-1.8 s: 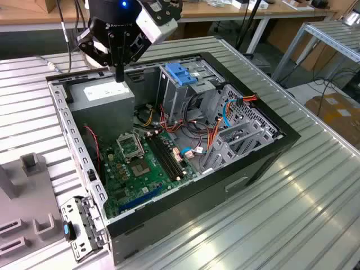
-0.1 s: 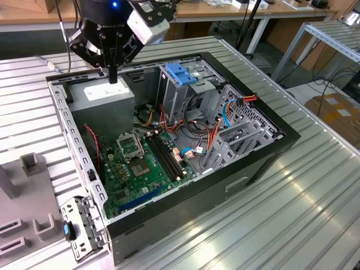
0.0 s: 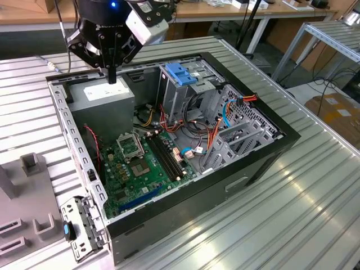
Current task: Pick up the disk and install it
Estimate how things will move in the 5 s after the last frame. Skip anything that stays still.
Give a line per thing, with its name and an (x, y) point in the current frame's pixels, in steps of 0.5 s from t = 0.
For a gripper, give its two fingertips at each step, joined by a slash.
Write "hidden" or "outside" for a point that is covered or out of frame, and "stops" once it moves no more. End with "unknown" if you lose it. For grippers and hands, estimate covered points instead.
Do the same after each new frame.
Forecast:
gripper: (111, 82)/(111, 82) (109, 83)/(109, 83) (108, 84)/(107, 84) (106, 84)/(105, 84) (104, 85)/(104, 85) (102, 85)/(102, 85) (101, 85)/(101, 86) (100, 86)/(99, 86) (98, 87)/(97, 87) (96, 87)/(96, 87) (94, 88)/(94, 88)

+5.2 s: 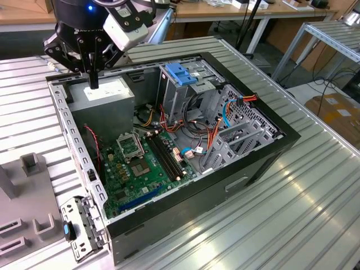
gripper: (94, 88)/(93, 88) (92, 88)/(92, 88) (91, 89)/(91, 89) (89, 89)/(89, 89) (88, 90)/(87, 90) (87, 90)/(86, 90) (85, 90)/(85, 90) (84, 91)/(84, 91) (83, 91)/(83, 91) stops

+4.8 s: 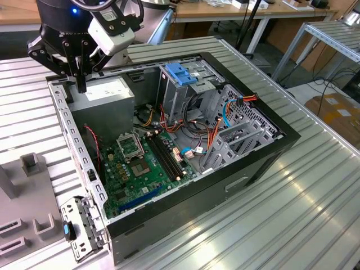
gripper: (81, 92)/(81, 92) (80, 92)/(80, 92) (79, 92)/(78, 93) (78, 93)/(77, 93) (76, 93)/(76, 93) (75, 94)/(75, 94) (74, 94)/(74, 94) (73, 94)/(73, 94) (72, 95)/(72, 95) stops

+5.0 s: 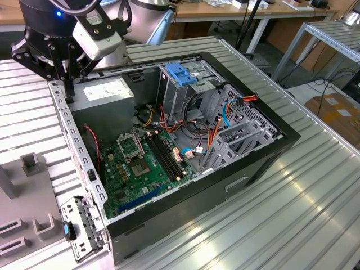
gripper: (69, 96)/(69, 96) (68, 96)/(68, 96) (67, 96)/(66, 96) (65, 97)/(65, 97) (64, 97)/(63, 97) (62, 98)/(61, 98) (60, 98)/(59, 98) (58, 99)/(58, 99) (57, 99)/(56, 99) stops

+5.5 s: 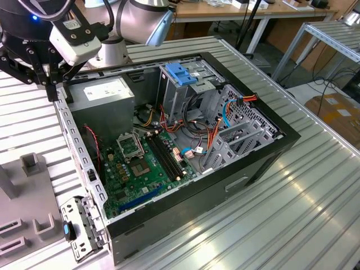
gripper: (53, 101)/(52, 101) (51, 101)/(51, 101) (50, 101)/(49, 102) (48, 102)/(48, 102) (46, 102)/(46, 102) (45, 103)/(44, 103) (43, 103)/(42, 104) (41, 104)/(41, 104) (40, 104)/(39, 104) (38, 105)/(38, 105) (36, 105)/(35, 106)

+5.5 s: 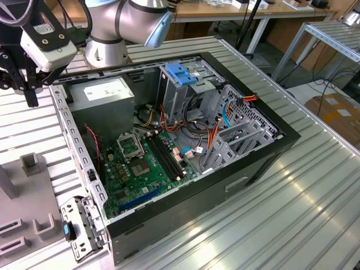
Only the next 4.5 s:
gripper: (33, 106)/(33, 106) (30, 107)/(29, 107) (22, 109)/(21, 109) (6, 113)/(6, 113) outside outside outside outside outside outside

